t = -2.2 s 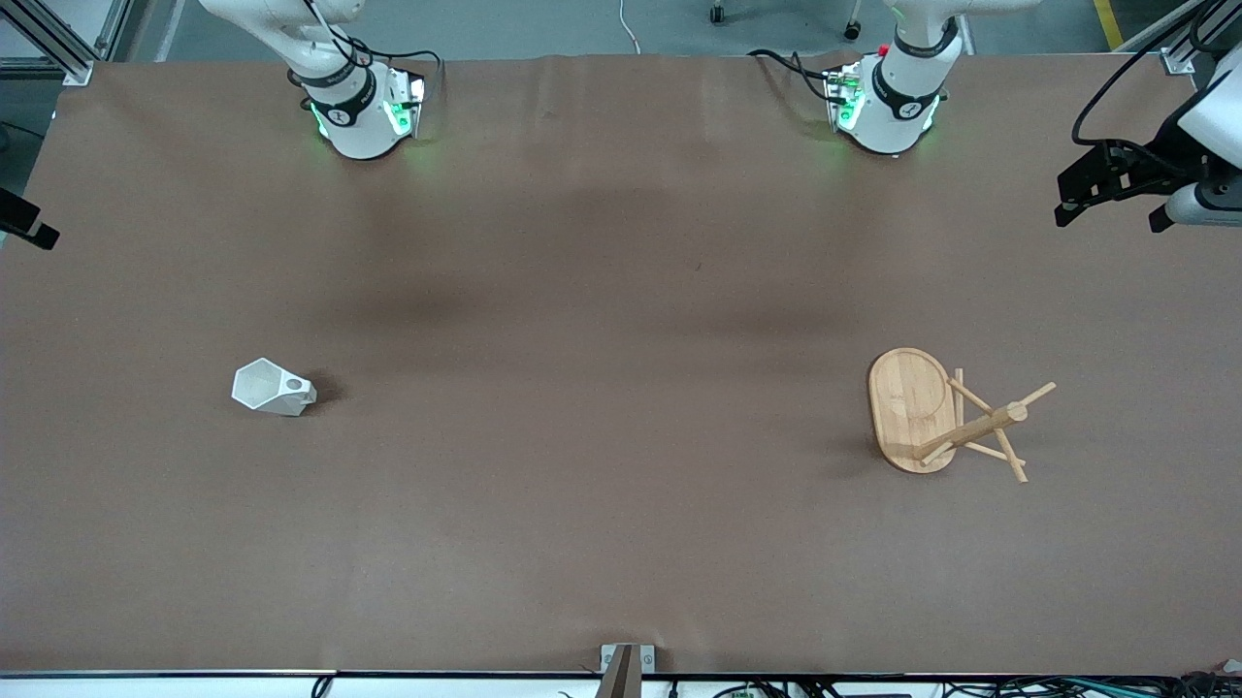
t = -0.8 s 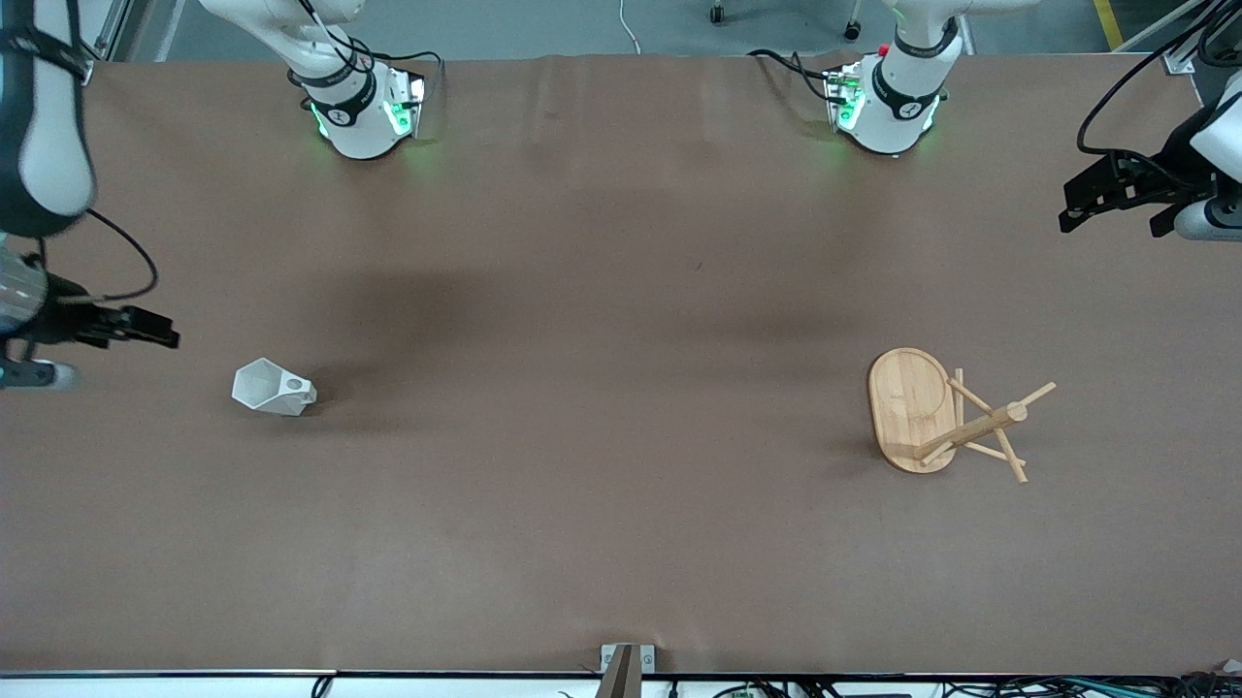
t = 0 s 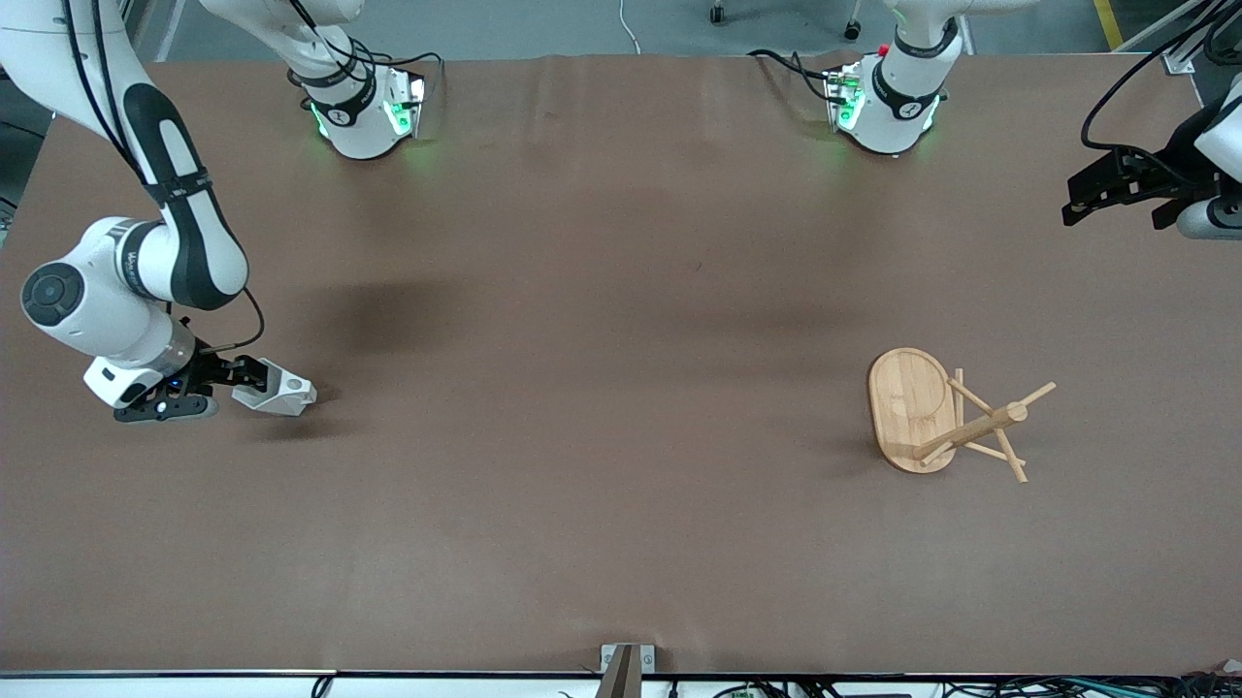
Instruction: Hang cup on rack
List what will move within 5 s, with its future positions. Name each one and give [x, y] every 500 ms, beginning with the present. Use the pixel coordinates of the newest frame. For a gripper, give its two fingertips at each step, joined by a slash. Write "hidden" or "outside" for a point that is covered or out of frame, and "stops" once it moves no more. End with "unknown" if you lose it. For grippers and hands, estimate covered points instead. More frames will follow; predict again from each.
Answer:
white faceted cup: [274, 388] [274, 388] [274, 385] [277, 377] [403, 358] [529, 315] [614, 278] [639, 270] [653, 268] stops
robot's left gripper: [1068, 219]/[1151, 222] [1063, 217]/[1146, 221] [1063, 216]/[1146, 219] [1060, 208]/[1142, 212] [943, 205]/[1020, 227] [802, 175]/[871, 217] [697, 187]/[757, 240] [684, 223]/[734, 284] [659, 222]/[701, 285] [654, 232]/[686, 296] [659, 238]/[683, 295]
robot's right gripper: [208, 392]/[259, 386] [233, 393]/[259, 390] [254, 388]/[256, 388] [255, 381]/[257, 381] [384, 368]/[385, 367] [524, 320]/[525, 319] [610, 281]/[611, 280] [643, 269]/[644, 268] stops

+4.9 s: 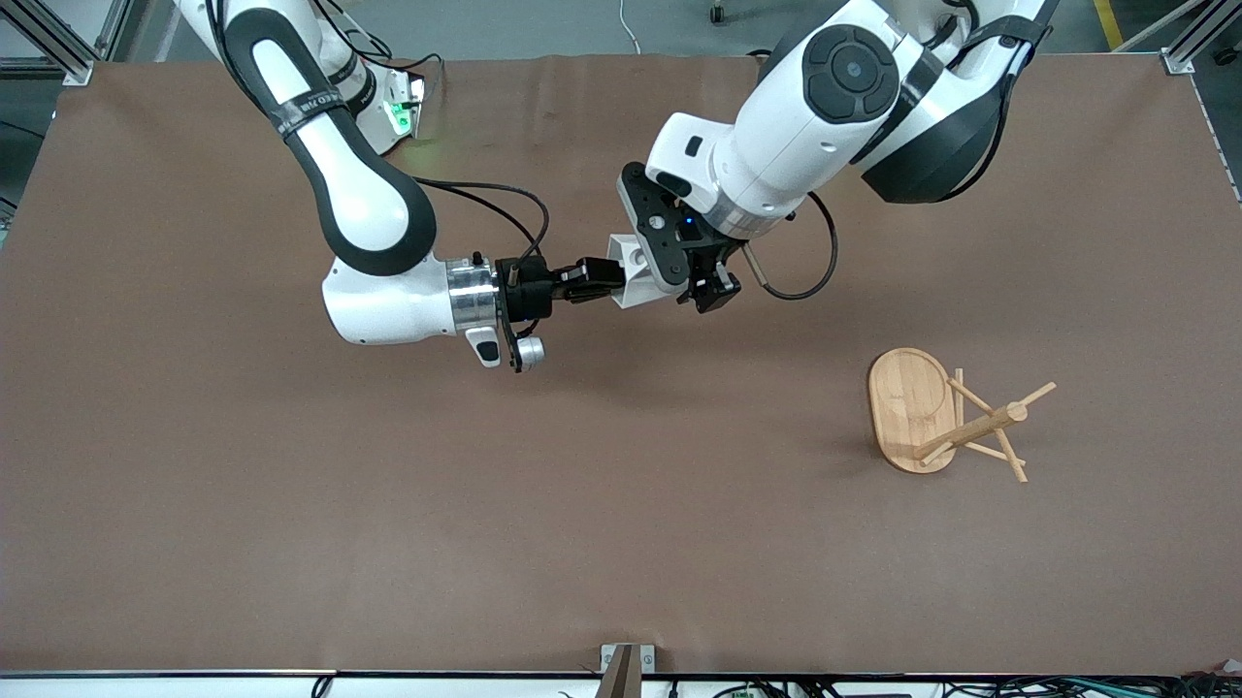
white faceted cup: [658, 269] [658, 269] [684, 299] [716, 330] [800, 362] [856, 380] [865, 373] [886, 355] [904, 363] [908, 373] [915, 377]
robot's left gripper: [658, 236]/[684, 296] [662, 239]/[684, 293] [695, 264]/[720, 315] [723, 289]/[761, 332] [803, 328]/[852, 352] [839, 341]/[888, 361] [846, 338]/[892, 355] [871, 323]/[917, 337] [894, 330]/[939, 348] [895, 337]/[940, 358] [916, 345]/[960, 365]
robot's right gripper: [651, 273]/[651, 272] [652, 274]/[652, 274] [640, 288]/[650, 279] [507, 352]/[533, 340] [298, 386]/[349, 383] [123, 347]/[192, 350] [16, 248]/[91, 260] outside/[66, 245] outside/[77, 241] outside/[74, 235] [17, 229]/[97, 244]

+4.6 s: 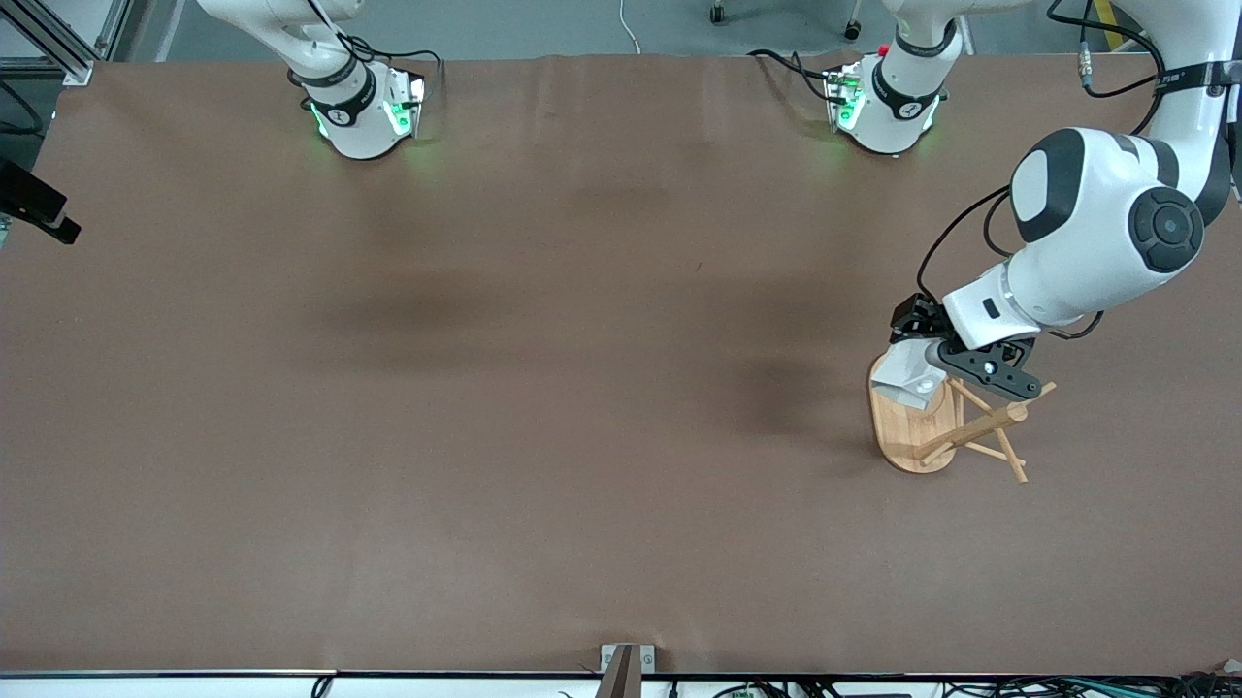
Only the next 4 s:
white faceted cup: [908, 374] [916, 378] [924, 382] [933, 389] [944, 405] [949, 415] stops
robot's left gripper: [896, 339]/[941, 359] [916, 346]/[960, 366] [915, 349]/[959, 368] [916, 352]/[961, 372] [928, 357]/[972, 376] [930, 355]/[988, 380] [941, 346]/[1004, 367] [982, 297]/[1061, 311] [1020, 234]/[1106, 246]
robot's right gripper: outside/[73, 237] [18, 230]/[98, 245] stops

